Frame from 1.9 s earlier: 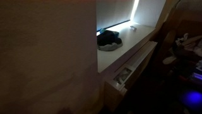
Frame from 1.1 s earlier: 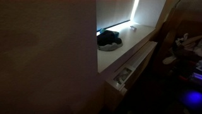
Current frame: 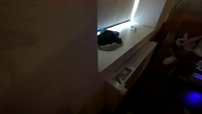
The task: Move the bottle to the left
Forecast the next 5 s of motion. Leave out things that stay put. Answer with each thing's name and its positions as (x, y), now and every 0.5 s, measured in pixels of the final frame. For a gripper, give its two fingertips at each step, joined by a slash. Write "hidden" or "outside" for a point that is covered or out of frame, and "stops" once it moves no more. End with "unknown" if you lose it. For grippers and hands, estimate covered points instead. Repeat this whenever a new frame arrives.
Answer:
gripper: outside outside outside outside outside outside outside (157, 9)/(159, 8) (155, 11)/(159, 10) (148, 21)/(154, 21) (147, 22)/(153, 23)

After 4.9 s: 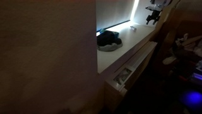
gripper: (147, 24)/(153, 24) (143, 9)/(149, 11) (143, 9)/(148, 12) (144, 20)/(150, 22) (141, 22)/(147, 23) (140, 24)/(146, 24) (141, 24)/(147, 25) (141, 24)/(147, 25) (142, 21)/(148, 22) (139, 21)/(145, 22) (140, 26)/(146, 25)

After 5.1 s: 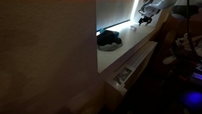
gripper: (140, 26)/(146, 25) (137, 25)/(144, 25) (139, 26)/(145, 25) (135, 23)/(141, 23) (131, 22)/(136, 21) (131, 23)/(137, 23) (132, 29)/(137, 28) (132, 28)/(138, 28) (133, 28)/(138, 28) (135, 29)/(137, 28) (132, 26)/(134, 25)

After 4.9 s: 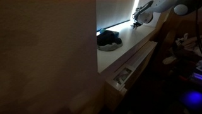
small white bottle with red cap: (134, 27) (125, 18) (120, 19) (117, 25) (113, 26) (111, 25) (118, 36) (125, 40) (132, 41) (140, 45) (146, 67)
gripper: (134, 28)/(136, 28) (126, 19)/(128, 18) (120, 19)/(121, 18) (121, 28)/(121, 26) (118, 29)/(117, 26) (113, 23)/(112, 19) (122, 40)/(121, 36) (123, 41)/(121, 36) (118, 26)/(118, 19) (117, 11)/(121, 4) (118, 10)/(121, 3)

